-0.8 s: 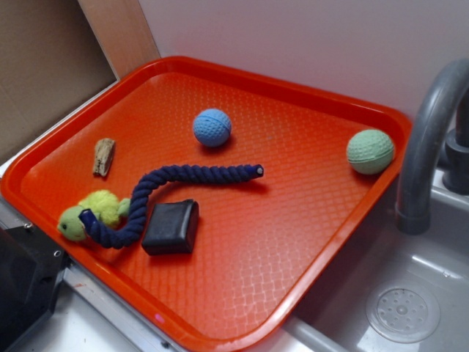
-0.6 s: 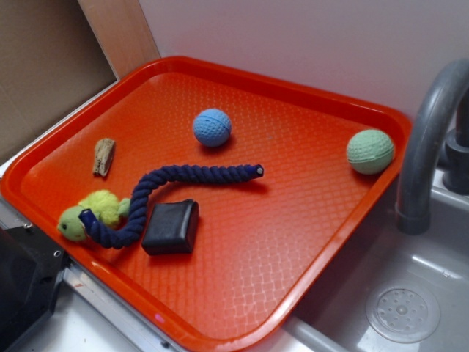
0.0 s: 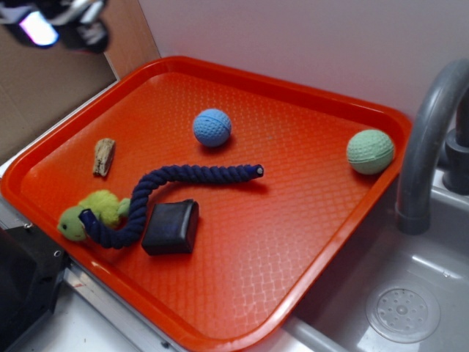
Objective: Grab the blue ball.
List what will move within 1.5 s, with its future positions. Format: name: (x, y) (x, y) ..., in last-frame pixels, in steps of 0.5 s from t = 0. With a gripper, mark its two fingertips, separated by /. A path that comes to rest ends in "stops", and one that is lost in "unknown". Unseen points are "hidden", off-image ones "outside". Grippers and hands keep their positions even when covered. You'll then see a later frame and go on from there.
blue ball: (213, 128) (212, 128) (210, 128) (202, 123)
black robot gripper: (45, 43)/(79, 45) (141, 80)/(181, 86) (192, 123)/(234, 144) (185, 125)/(218, 141)

